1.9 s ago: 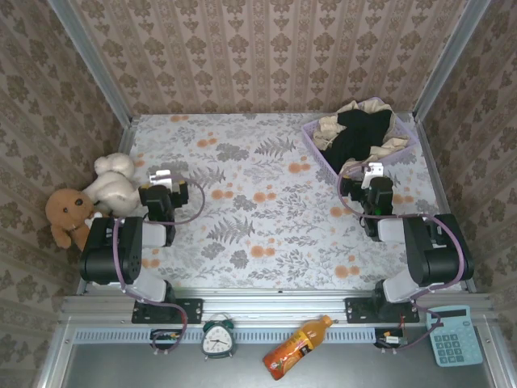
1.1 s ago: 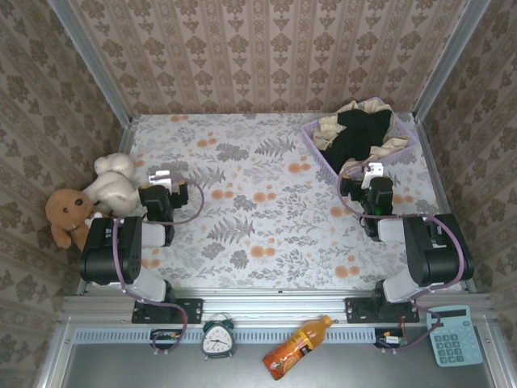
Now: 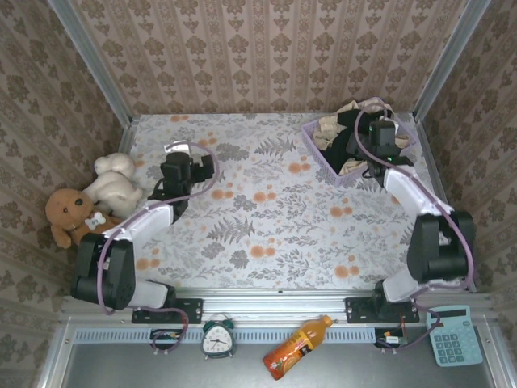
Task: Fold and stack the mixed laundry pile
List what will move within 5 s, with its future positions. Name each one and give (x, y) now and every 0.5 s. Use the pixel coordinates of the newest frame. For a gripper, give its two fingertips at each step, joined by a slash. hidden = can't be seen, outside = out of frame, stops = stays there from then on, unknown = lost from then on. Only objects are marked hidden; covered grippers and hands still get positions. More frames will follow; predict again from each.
black t-shirt: (356, 137) (356, 137) (339, 129) (295, 119) (276, 155) (276, 185) stops
purple laundry basket: (359, 142) (359, 142) (359, 142) (359, 142) (359, 142) (359, 142) (361, 139) (364, 133) (371, 129) (380, 128) (389, 126)
beige garment: (359, 135) (359, 135) (359, 135) (359, 135) (359, 135) (359, 135) (362, 131) (365, 125) (372, 121) (380, 120) (388, 119)
robot's left gripper: (176, 162)/(204, 158) (195, 178)/(221, 172) (189, 164)/(214, 156) (184, 172)/(209, 161) (176, 180)/(200, 167) (202, 176)/(228, 168) (224, 180)/(249, 174) (214, 177)/(240, 171) (210, 180)/(236, 173) (219, 183)/(243, 179) (248, 186)/(267, 186)
robot's right gripper: (357, 141)/(385, 151) (360, 136)/(360, 136) (328, 112)/(330, 112) (285, 66)/(286, 65) (253, 84)/(254, 84) (284, 171)/(305, 173) (331, 177)/(355, 188) (325, 160)/(340, 173) (341, 145)/(352, 161) (333, 142)/(351, 156) (317, 180)/(336, 186)

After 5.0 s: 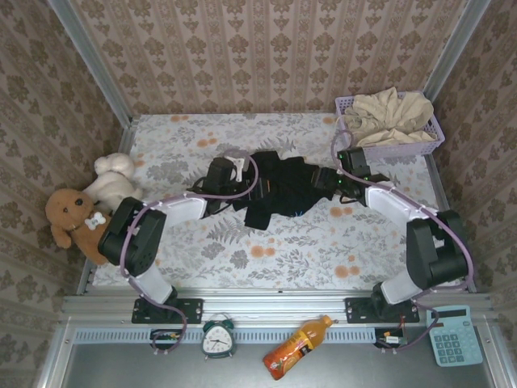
black t-shirt: (277, 187) (256, 162) (235, 137) (245, 148) (266, 181) (272, 194) (272, 194) (272, 194) (272, 194) (267, 193) (266, 195)
robot's left gripper: (248, 186)/(266, 186) (255, 181)/(255, 181) (185, 103)/(186, 103) (167, 76)/(168, 76) (196, 152)/(222, 148) (223, 203)/(241, 201) (233, 220)/(246, 219) (236, 217)/(237, 217) (223, 164)/(224, 164) (179, 132)/(180, 132) (183, 145)/(184, 145)
robot's right gripper: (317, 179)/(336, 185) (326, 184)/(327, 184) (324, 110)/(324, 110) (318, 116)/(319, 116) (318, 156)/(337, 163) (310, 203)/(330, 208) (309, 219)/(329, 224) (311, 221)/(331, 226) (320, 235)/(323, 236) (349, 193)/(350, 194) (315, 196)/(332, 201)

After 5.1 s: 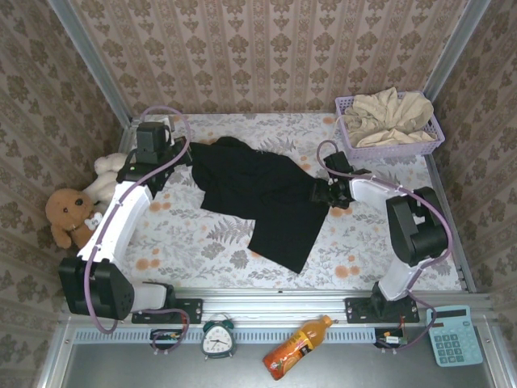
black t-shirt: (267, 196) (265, 193) (266, 184) (272, 170) (271, 170) (264, 180) (264, 185) (267, 185) (267, 185) (281, 194) (294, 202)
robot's left gripper: (183, 146)/(184, 146) (181, 145)/(181, 145) (153, 103)/(154, 103) (152, 115)/(153, 115) (237, 184)/(237, 184) (204, 212)/(228, 208) (176, 191)/(201, 179) (183, 188)/(203, 178) (194, 182)/(204, 176) (190, 185)/(204, 176) (227, 186)/(239, 178)
robot's right gripper: (316, 197)/(333, 202) (321, 177)/(322, 177) (315, 103)/(316, 103) (335, 119)/(336, 119) (323, 177)/(343, 182) (287, 204)/(296, 205) (294, 209)/(301, 209) (344, 210)/(351, 213) (301, 208)/(303, 208) (327, 209)/(329, 210) (355, 210)/(357, 211)

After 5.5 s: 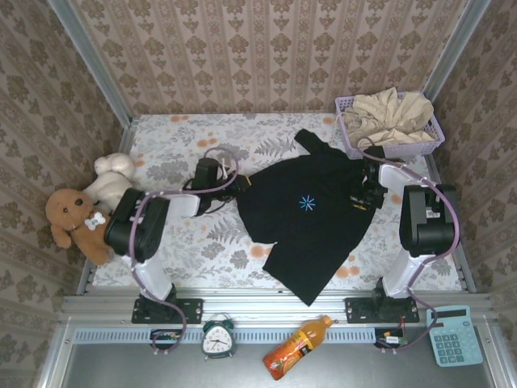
black t-shirt: (308, 211) (268, 207) (250, 206) (263, 206) (281, 196) (279, 196) (279, 196) (279, 196) (286, 189) (256, 170) (259, 169)
robot's left gripper: (249, 184)/(250, 183) (222, 154)/(227, 153) (184, 179)/(210, 173) (190, 194)/(201, 185) (178, 149)/(186, 146) (179, 183)/(196, 177) (205, 189)/(219, 181) (214, 182)/(215, 182) (216, 196)/(216, 196) (211, 125)/(212, 125) (191, 154)/(213, 145)
robot's right gripper: (357, 206)/(359, 207) (339, 195)/(342, 196) (299, 204)/(309, 204) (315, 202)/(322, 202) (348, 189)/(353, 189) (322, 183)/(337, 181) (314, 203)/(328, 203) (319, 203)/(332, 203) (327, 181)/(339, 182) (298, 187)/(311, 184) (246, 211)/(261, 204)

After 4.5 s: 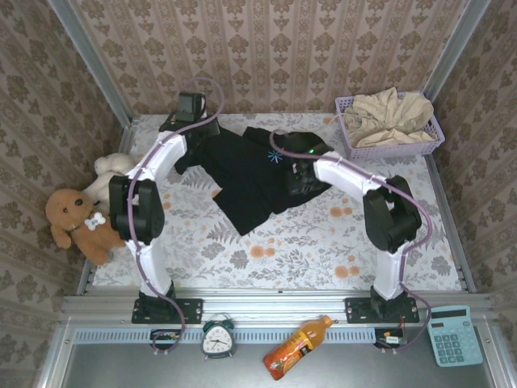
black t-shirt: (256, 170) (259, 169) (268, 171) (289, 179) (289, 179) (287, 180) stops
robot's left gripper: (212, 125)/(212, 125) (190, 154)/(212, 145) (172, 163)/(191, 150) (185, 195)/(202, 182) (203, 215)/(218, 209) (212, 207)/(212, 207) (176, 174)/(177, 173) (165, 194)/(185, 180) (179, 210)/(195, 202) (187, 209)/(188, 208) (190, 205)/(191, 205)
robot's right gripper: (297, 188)/(310, 185) (246, 211)/(261, 205) (280, 217)/(281, 217) (335, 210)/(350, 209) (339, 214)/(360, 217) (338, 222)/(348, 224) (345, 220)/(345, 220) (343, 217)/(344, 217) (343, 216)/(345, 216) (347, 211)/(355, 213) (348, 224)/(348, 224)

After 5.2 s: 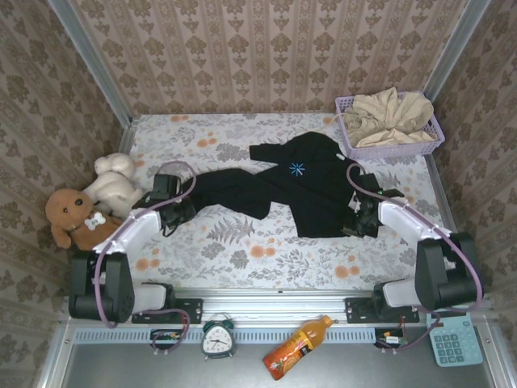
black t-shirt: (287, 185) (268, 144) (265, 153) (261, 162) (260, 161) (261, 108) (252, 84) (263, 177) (268, 185) stops
robot's left gripper: (190, 213)/(190, 213) (166, 81)/(167, 80) (93, 42)/(93, 41) (124, 79)/(125, 78) (161, 117)/(162, 116) (141, 30)/(141, 30) (103, 59)/(103, 59) (160, 202)/(162, 199) (168, 210)/(171, 206) (216, 201)/(219, 199) (216, 218)/(217, 217)
robot's right gripper: (349, 233)/(349, 233) (326, 82)/(327, 82) (395, 45)/(395, 45) (379, 63)/(379, 63) (345, 112)/(346, 112) (368, 19)/(368, 20) (385, 30)/(385, 30) (385, 202)/(385, 202) (365, 227)/(375, 241) (331, 187)/(343, 193) (302, 160)/(316, 161)

